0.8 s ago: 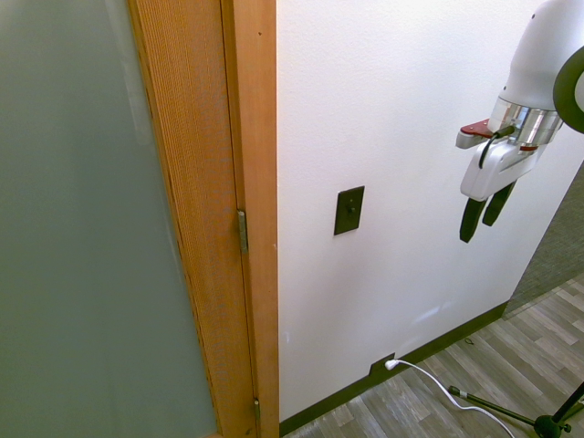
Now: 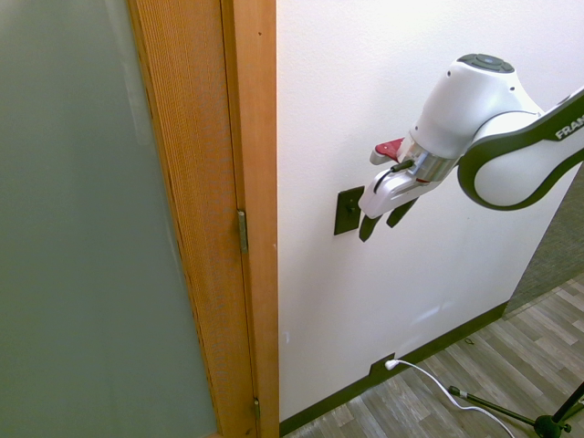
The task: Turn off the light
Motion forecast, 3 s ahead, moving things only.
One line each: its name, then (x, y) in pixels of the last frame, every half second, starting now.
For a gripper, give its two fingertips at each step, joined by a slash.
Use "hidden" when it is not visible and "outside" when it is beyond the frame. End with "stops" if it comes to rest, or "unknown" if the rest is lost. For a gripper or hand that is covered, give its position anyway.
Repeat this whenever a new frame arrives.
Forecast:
robot gripper: (363, 240)/(390, 226) (354, 230)/(376, 219) (345, 221)/(362, 212) (344, 215)/(355, 209) (348, 213)/(352, 210) (348, 220)/(352, 217) (349, 223)/(354, 220)

